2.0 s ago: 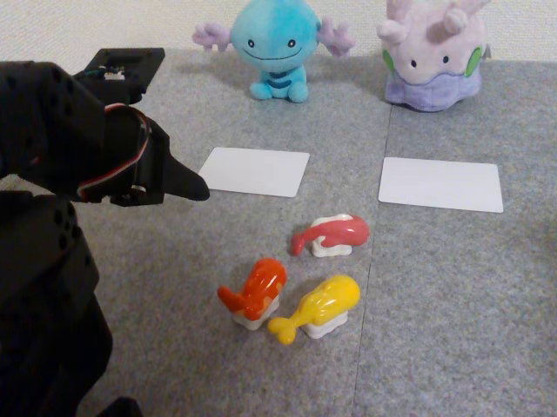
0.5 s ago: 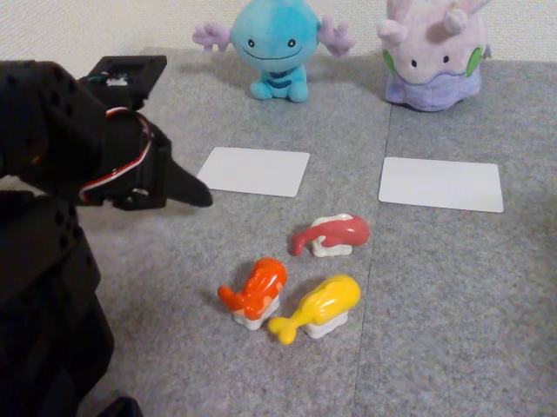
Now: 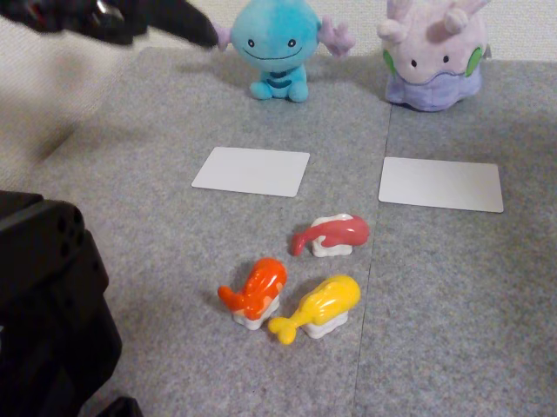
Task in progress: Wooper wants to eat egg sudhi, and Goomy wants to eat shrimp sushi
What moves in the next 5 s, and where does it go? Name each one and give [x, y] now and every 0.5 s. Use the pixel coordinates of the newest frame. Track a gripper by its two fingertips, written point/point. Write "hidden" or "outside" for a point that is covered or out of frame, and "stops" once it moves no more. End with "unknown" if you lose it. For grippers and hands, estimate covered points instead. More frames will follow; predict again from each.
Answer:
yellow egg sushi toy: [319, 308] [319, 308] [319, 308] [319, 308] [319, 308] [319, 308] [319, 308] [319, 308] [314, 307] [297, 292] [271, 161]
gripper: [145, 56]/[195, 55] [177, 87]/[227, 88] [237, 181]/[292, 183] [220, 216]/[273, 218] [278, 249]/[335, 257] [311, 250]/[369, 261] [304, 292]/[356, 307] [296, 319]/[340, 334] [306, 314]/[310, 315] [290, 302]/[294, 303] [275, 146]/[279, 146]

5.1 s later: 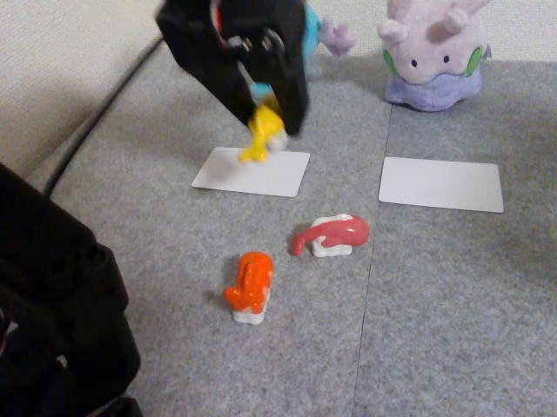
yellow egg sushi toy: [265, 129] [259, 147] [252, 165] [250, 172] stops
orange shrimp sushi toy: [251, 288] [251, 288] [251, 288] [251, 288] [251, 288] [251, 288] [251, 288] [251, 288] [251, 288] [251, 288] [233, 284]
gripper: [259, 119]/[263, 119] [247, 123]/[250, 123] [255, 172]/[258, 172] [229, 172]/[279, 169] [208, 94]/[281, 86] [129, 14]/outside [146, 121]/[239, 104] [193, 231]/[283, 212] [208, 289]/[289, 273] [219, 317]/[275, 310] [224, 312]/[226, 312]

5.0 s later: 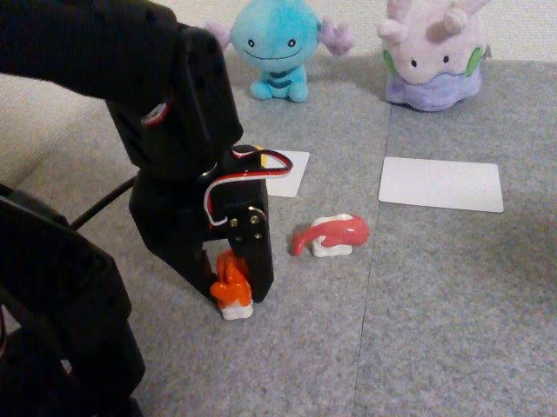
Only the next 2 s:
orange shrimp sushi toy: [233, 284] [254, 213] [290, 136] [350, 93] [400, 111]
gripper: [224, 312]/[226, 312] [232, 277]/[234, 277] [285, 137]/[287, 136] [346, 106]/[348, 106] [411, 142]/[412, 142]

